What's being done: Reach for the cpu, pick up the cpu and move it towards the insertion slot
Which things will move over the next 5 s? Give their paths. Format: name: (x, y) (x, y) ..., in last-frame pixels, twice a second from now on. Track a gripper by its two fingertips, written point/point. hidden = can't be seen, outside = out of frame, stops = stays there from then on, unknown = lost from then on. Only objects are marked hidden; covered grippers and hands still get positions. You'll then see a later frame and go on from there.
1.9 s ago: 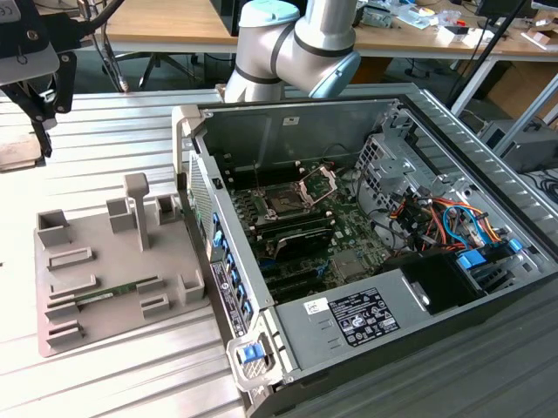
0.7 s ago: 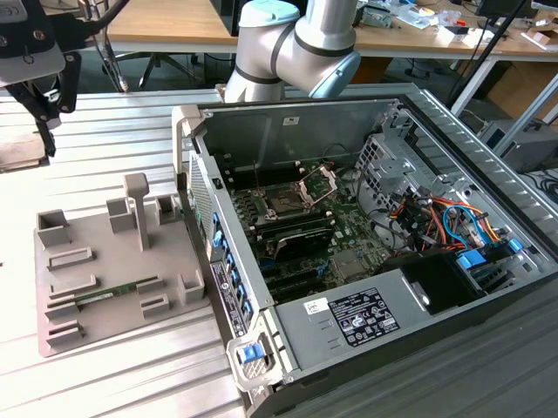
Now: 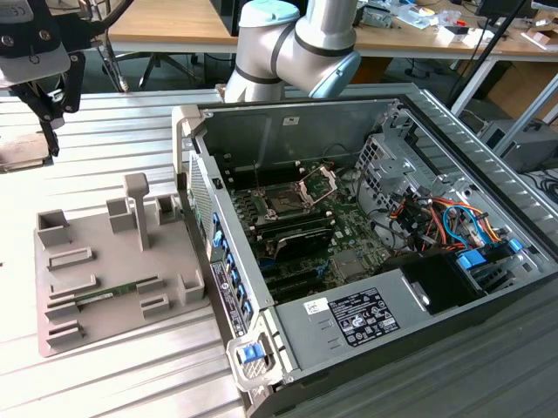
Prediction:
silver square CPU: (21, 152) (24, 151) (27, 151) (30, 151) (33, 151) (37, 150) (40, 150) (43, 149) (47, 149) (51, 149) (56, 148)
gripper: (50, 147)/outside (54, 147)/outside (56, 147)/(2, 156) (58, 146)/(4, 156) (61, 146)/(7, 156) (63, 146)/(10, 156) (67, 146)/(14, 155) (70, 145)/(17, 155) (73, 145)/(21, 155) (77, 145)/(24, 154) (81, 144)/(29, 154)

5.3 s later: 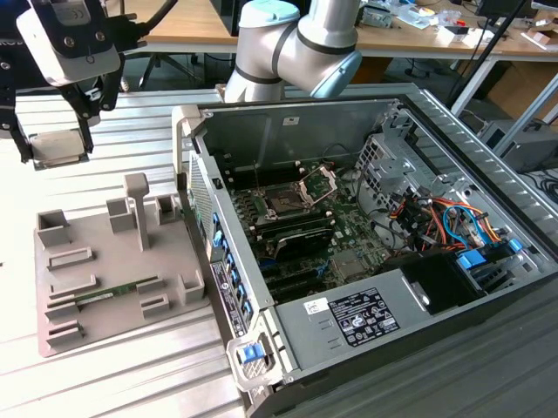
silver square CPU: (58, 148) (61, 147) (65, 147) (70, 147) (74, 147) (78, 146) (82, 146) (92, 145) (105, 144) (118, 143) (121, 143)
gripper: (83, 144)/(32, 154) (87, 144)/(35, 153) (90, 144)/(39, 153) (94, 143)/(43, 152) (98, 143)/(47, 152) (101, 143)/(51, 152) (105, 142)/(56, 151) (109, 142)/(60, 151) (117, 141)/(68, 150) (136, 139)/(90, 148) (141, 139)/(96, 147)

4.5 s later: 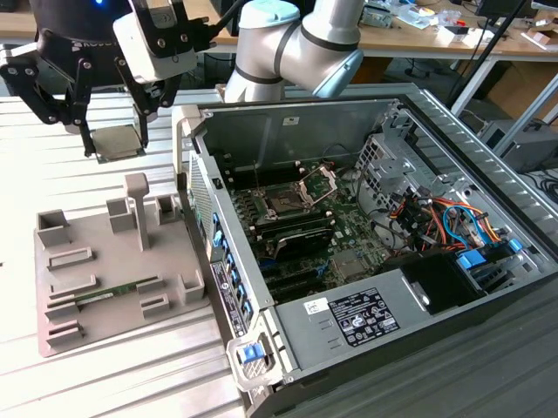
silver square CPU: (118, 143) (121, 143) (125, 143) (128, 142) (132, 142) (136, 142) (140, 141) (144, 141) (147, 140) (150, 140) (154, 139)
gripper: (136, 139)/(90, 148) (141, 139)/(96, 147) (145, 139)/(99, 147) (148, 138)/(103, 147) (152, 138)/(107, 146) (155, 138)/(111, 146) (159, 137)/(115, 146) (163, 137)/(119, 145) (167, 137)/(124, 145) (170, 137)/(127, 145) (173, 136)/(131, 144)

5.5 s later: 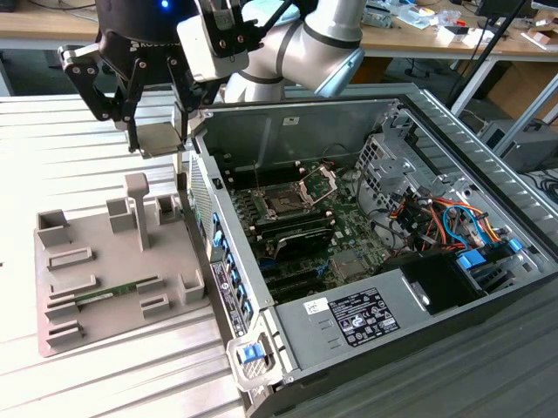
silver square CPU: (159, 139) (161, 139) (165, 138) (168, 138) (172, 138) (176, 138) (179, 138) (183, 137) (186, 137) (190, 137) (194, 136)
gripper: (177, 136)/(135, 144) (180, 136)/(138, 144) (183, 135)/(142, 143) (186, 135)/(145, 143) (189, 135)/(148, 143) (192, 135)/(152, 142) (196, 134)/(156, 142) (199, 134)/(159, 142) (203, 134)/(163, 141) (206, 133)/(167, 141) (210, 133)/(172, 140)

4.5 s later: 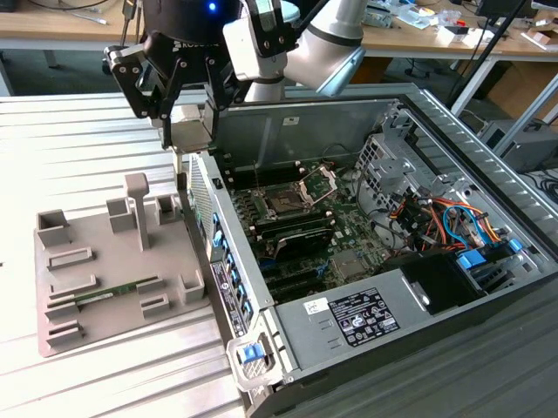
silver square CPU: (190, 137) (194, 136) (197, 136) (200, 135) (202, 135) (205, 135) (208, 134) (210, 134) (214, 134) (217, 134) (219, 133)
gripper: (206, 133)/(167, 141) (210, 133)/(172, 140) (213, 133)/(175, 140) (216, 133)/(178, 140) (218, 132)/(180, 140) (220, 132)/(183, 140) (223, 132)/(186, 139) (226, 132)/(189, 139) (228, 131)/(191, 139) (231, 131)/(195, 138) (234, 131)/(197, 138)

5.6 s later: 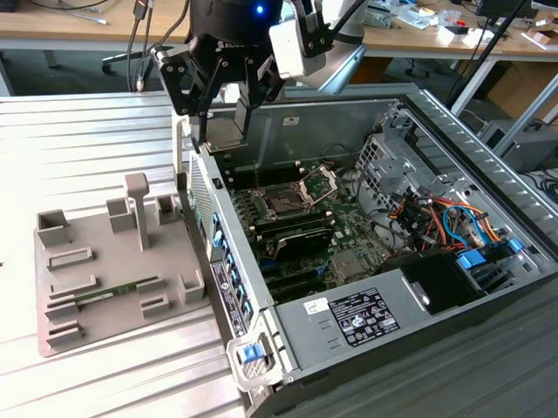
silver square CPU: (222, 133) (225, 133) (229, 132) (231, 132) (233, 132) (235, 132) (237, 132) (240, 132) (242, 132) stops
gripper: (237, 131)/(200, 138) (240, 130)/(204, 138) (242, 130)/(207, 137) (245, 130)/(210, 137) (248, 130)/(213, 137) (250, 130)/(215, 136) (252, 129)/(217, 136) (254, 129)/(220, 136) (256, 129)/(222, 136) (258, 129)/(224, 136) (260, 129)/(226, 135)

